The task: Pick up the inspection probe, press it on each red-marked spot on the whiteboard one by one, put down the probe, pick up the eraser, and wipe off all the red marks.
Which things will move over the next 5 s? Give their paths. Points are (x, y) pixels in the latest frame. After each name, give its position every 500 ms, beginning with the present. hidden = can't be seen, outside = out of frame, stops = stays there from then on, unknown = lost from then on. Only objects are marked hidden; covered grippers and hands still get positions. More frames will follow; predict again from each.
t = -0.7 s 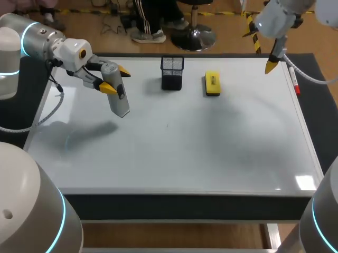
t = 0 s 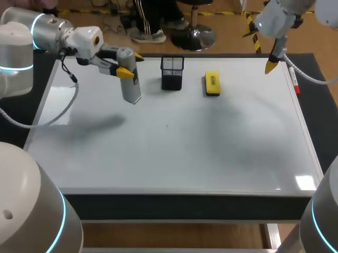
grey inspection probe: (129, 75) (140, 58) (151, 40) (163, 36) (168, 35) (169, 37) (170, 39) (171, 43) (171, 49) (172, 55) (172, 58)
robot's left gripper: (135, 64) (144, 43) (158, 27) (169, 23) (175, 21) (176, 22) (177, 25) (179, 29) (179, 35) (179, 41) (179, 45)

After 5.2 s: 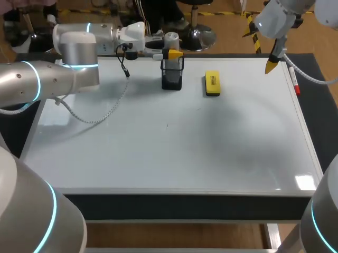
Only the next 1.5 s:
robot's left gripper: (179, 46) (178, 47) (175, 44) (166, 37)

